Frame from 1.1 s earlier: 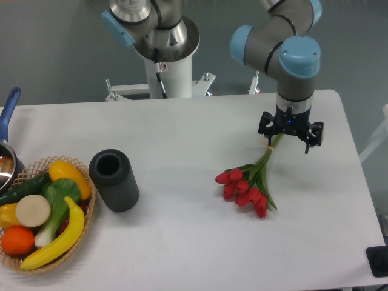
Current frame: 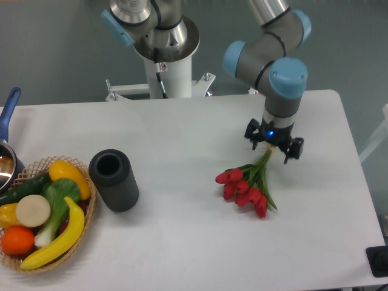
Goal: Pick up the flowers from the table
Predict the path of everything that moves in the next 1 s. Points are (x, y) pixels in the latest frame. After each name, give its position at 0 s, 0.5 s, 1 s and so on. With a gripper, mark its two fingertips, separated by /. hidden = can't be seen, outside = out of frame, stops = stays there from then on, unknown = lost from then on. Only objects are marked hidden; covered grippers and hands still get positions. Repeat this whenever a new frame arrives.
gripper: (253, 150)/(286, 163) (244, 161)/(273, 177) (254, 169)/(263, 174)

